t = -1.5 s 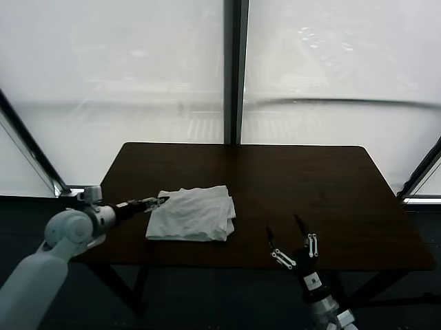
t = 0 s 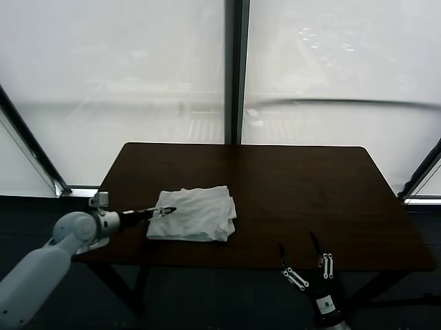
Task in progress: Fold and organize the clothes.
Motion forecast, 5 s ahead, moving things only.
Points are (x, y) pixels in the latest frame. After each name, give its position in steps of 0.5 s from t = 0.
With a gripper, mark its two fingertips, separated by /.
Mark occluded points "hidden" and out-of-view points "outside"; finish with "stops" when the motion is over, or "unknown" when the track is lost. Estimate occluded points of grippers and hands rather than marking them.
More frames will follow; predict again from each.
white shirt with red print: (192, 214) (160, 208) (127, 202) (107, 197) (153, 209) (166, 212) (166, 212) (166, 212) (168, 211) (185, 207) (218, 204)
robot's left gripper: (160, 214)/(175, 211) (172, 211)/(180, 210) (158, 202)/(160, 202) (93, 176)/(96, 177) (161, 191)/(165, 192) (168, 186)/(191, 191) (146, 177)/(170, 181) (138, 184)/(162, 187) (132, 190)/(157, 193) (128, 192)/(152, 194) (127, 194)/(151, 196)
robot's right gripper: (309, 229)/(279, 241) (308, 226)/(277, 238) (305, 214)/(275, 224) (303, 200)/(274, 209) (300, 213)/(271, 222) (276, 206)/(251, 209) (224, 204)/(202, 206) (207, 205)/(186, 206) (205, 206)/(187, 205) (213, 201)/(212, 200) (250, 199)/(249, 198)

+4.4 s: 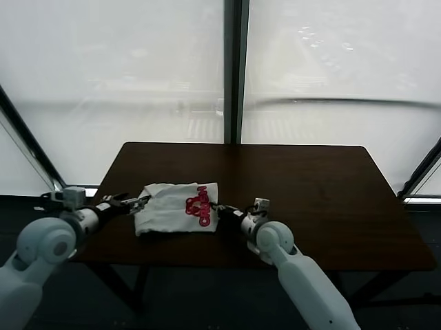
white shirt with red print: (178, 208) (216, 204) (225, 204) stops
robot's left gripper: (128, 192)/(153, 194) (128, 194)/(152, 195) (126, 198)/(150, 199) (125, 202)/(149, 203) (121, 208)/(145, 208) (117, 204)/(142, 205) (104, 192)/(135, 199) (93, 238)/(127, 245) (95, 271)/(128, 280) stops
robot's right gripper: (206, 201)/(204, 201) (245, 199)/(244, 199) (267, 194)/(259, 195) (281, 165)/(258, 174) (275, 176)/(255, 187) (285, 163)/(261, 171) (328, 196)/(297, 202) (357, 256)/(322, 259) (356, 279)/(322, 280) (352, 280)/(318, 283) (349, 280)/(316, 282)

